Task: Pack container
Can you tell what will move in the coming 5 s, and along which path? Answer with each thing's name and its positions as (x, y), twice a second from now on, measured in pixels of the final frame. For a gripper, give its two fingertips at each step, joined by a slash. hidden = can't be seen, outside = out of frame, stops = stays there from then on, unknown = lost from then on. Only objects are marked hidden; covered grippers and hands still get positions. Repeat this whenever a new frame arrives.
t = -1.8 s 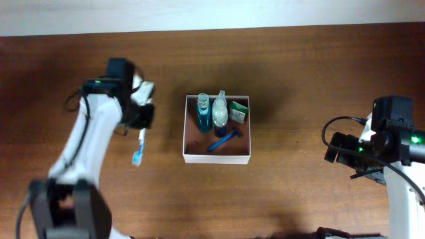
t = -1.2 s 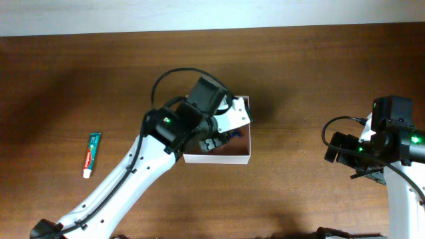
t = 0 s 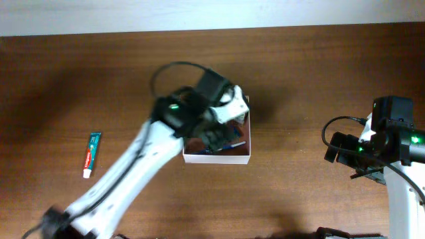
toothpaste tube: (92, 155) (92, 155) (92, 155) (95, 154) (99, 152) (133, 148) (189, 142) (223, 143) (226, 149) stops
robot's left gripper: (207, 104)/(226, 134) (61, 123)/(98, 118) (78, 156)/(109, 147) (92, 156)/(107, 152) (99, 154)/(102, 154) (116, 117)/(119, 117) (212, 123)/(214, 125) (218, 128)/(225, 141) (154, 90)/(186, 111) (92, 100)/(128, 92) (99, 120)/(139, 118)
robot's right gripper: (329, 154)/(365, 170) (329, 154)/(365, 169) (329, 154)/(365, 169) (329, 154)/(365, 169) (329, 154)/(365, 169) (329, 154)/(365, 169) (329, 154)/(365, 169) (329, 154)/(365, 169) (316, 145)/(352, 156) (286, 116)/(320, 118) (308, 131)/(346, 135)

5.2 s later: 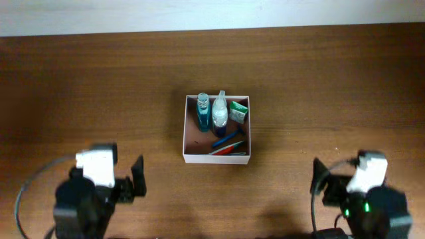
robot's left gripper: (100, 156)/(141, 156) (103, 183)/(143, 183) (104, 187)/(143, 187) (104, 187)/(143, 187) (104, 187)/(143, 187) (104, 187)/(143, 187) (108, 184)/(145, 183) (105, 146)/(144, 148) (113, 150)/(149, 154) stops
robot's right gripper: (316, 161)/(354, 165) (316, 171)/(355, 174) (315, 176)/(353, 178) (305, 139)/(342, 138) (296, 146)/(330, 143) stops

